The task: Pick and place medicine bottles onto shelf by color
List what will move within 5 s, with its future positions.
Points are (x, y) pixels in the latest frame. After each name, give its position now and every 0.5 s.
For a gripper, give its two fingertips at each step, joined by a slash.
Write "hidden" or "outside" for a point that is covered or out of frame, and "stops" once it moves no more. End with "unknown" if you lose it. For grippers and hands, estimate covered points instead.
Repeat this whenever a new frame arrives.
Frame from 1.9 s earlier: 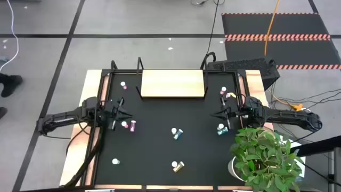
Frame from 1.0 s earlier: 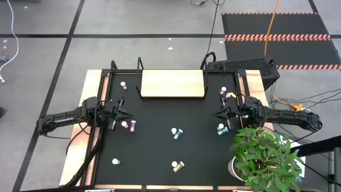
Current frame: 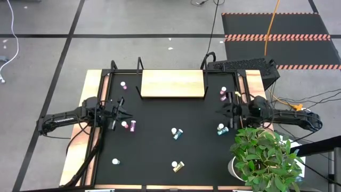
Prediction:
robot's left gripper: (134, 116)/(133, 118) (134, 110)/(134, 111) (128, 102)/(128, 103) (127, 100)/(127, 100) (128, 93)/(128, 93) (141, 83)/(142, 84) (152, 74)/(153, 75) (150, 65)/(156, 68) (120, 63)/(127, 64) (117, 78)/(123, 79) (120, 83)/(126, 84)
robot's right gripper: (215, 113)/(215, 113) (213, 98)/(213, 98) (210, 93)/(210, 93) (218, 82)/(218, 82) (207, 92)/(207, 91) (211, 82)/(212, 79) (214, 77)/(216, 73) (221, 76)/(225, 73) (219, 75)/(223, 73) (214, 75)/(218, 73) (212, 76)/(217, 75)

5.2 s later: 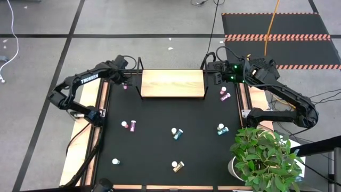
pink medicine bottle with white cap: (124, 85) (124, 85) (124, 85) (124, 85) (124, 85) hidden (124, 85) hidden hidden hidden (152, 71)
robot's left gripper: (120, 83)/(126, 84) (121, 79)/(127, 81) (120, 80)/(126, 82) (120, 82)/(126, 84) (121, 83)/(126, 86) (121, 84)/(126, 87) (122, 84)/(125, 86) (117, 70)/(121, 72) (137, 47)/(141, 50) (153, 61)/(155, 64) (151, 66)/(153, 69)

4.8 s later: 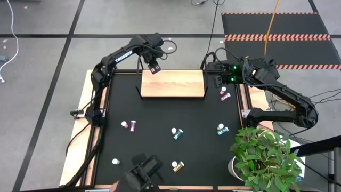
pink medicine bottle with white cap: (152, 69) (152, 74) (152, 75) (144, 79) (144, 79) (143, 79) (143, 79) (144, 77) (144, 75) (152, 70) (171, 64)
robot's left gripper: (152, 64)/(153, 67) (151, 70)/(153, 73) (151, 70)/(153, 75) (149, 67)/(152, 74) (152, 62)/(154, 68) (151, 72)/(151, 78) (145, 74)/(146, 79) (145, 78)/(145, 83) (145, 77)/(146, 80) (155, 63)/(157, 67) (176, 54)/(177, 56)
robot's right gripper: (213, 79)/(216, 77) (213, 78)/(217, 77) (213, 78)/(217, 77) (213, 78)/(217, 76) (210, 74)/(214, 72) (209, 77)/(213, 75) (209, 78)/(213, 76) (209, 78)/(213, 76) (209, 77)/(213, 75) (205, 72)/(208, 69) (197, 79)/(201, 71)

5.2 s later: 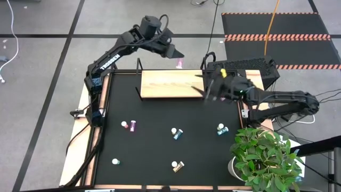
pink medicine bottle with white cap: (180, 63) (186, 77) (190, 86) (192, 89) (193, 89) (198, 87) (199, 85) (196, 82) (196, 81) (196, 80) (192, 72)
robot's left gripper: (182, 56)/(184, 56) (189, 73)/(191, 72) (192, 82)/(194, 81) (194, 84)/(197, 83) (202, 75)/(204, 75) (193, 69)/(191, 83) (199, 75)/(198, 87) (198, 75)/(196, 87) (198, 78)/(197, 84) (199, 78)/(198, 83) (197, 69)/(197, 74)
robot's right gripper: (191, 87)/(194, 76) (188, 82)/(191, 75) (187, 88)/(189, 84) (188, 89)/(190, 86) (189, 89)/(191, 86) (193, 84)/(194, 80) (190, 86)/(191, 82) (190, 85)/(191, 80) (191, 84)/(192, 80) (191, 84)/(192, 79) (192, 80)/(195, 74)

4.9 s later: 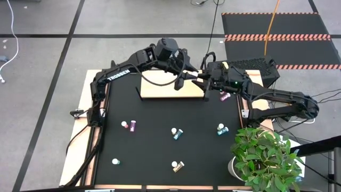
pink medicine bottle with white cap: (194, 75) (180, 60) (166, 62) (161, 65) (168, 63) (175, 66) (183, 69) (184, 70) stops
robot's left gripper: (198, 72)/(198, 77) (185, 51)/(186, 56) (167, 60)/(168, 63) (162, 67)/(163, 70) (170, 52)/(171, 56) (181, 59)/(181, 63) (185, 63)/(185, 68) (186, 64)/(185, 68) (186, 64)/(186, 69) (189, 67)/(189, 72) (185, 64)/(185, 71)
robot's right gripper: (192, 80)/(194, 75) (194, 79)/(199, 69) (195, 78)/(200, 69) (193, 79)/(198, 71) (183, 69)/(186, 63) (186, 69)/(185, 61) (189, 74)/(185, 69) (190, 74)/(187, 71) (190, 75)/(186, 71) (188, 75)/(187, 73) (186, 75)/(185, 72)

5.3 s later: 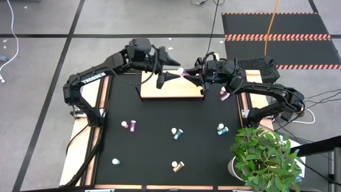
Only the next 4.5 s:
pink medicine bottle with white cap: (183, 73) (183, 73) (183, 73) (183, 73) (183, 73) (183, 72) (180, 69) (166, 54) (161, 64) (155, 69)
robot's left gripper: (180, 65)/(180, 76) (183, 68)/(183, 79) (182, 67)/(182, 74) (182, 69)/(182, 76) (182, 69)/(182, 75) (182, 70)/(183, 74) (181, 66)/(182, 71) (165, 51)/(166, 56) (160, 60)/(161, 64) (155, 67)/(157, 70)
robot's right gripper: (184, 76)/(183, 72) (184, 76)/(183, 72) (184, 76)/(183, 72) (184, 76)/(183, 72) (184, 76)/(183, 72) (184, 76)/(183, 72) (183, 76)/(182, 70) (187, 75)/(187, 67) (191, 75)/(192, 67) (192, 72)/(193, 65)

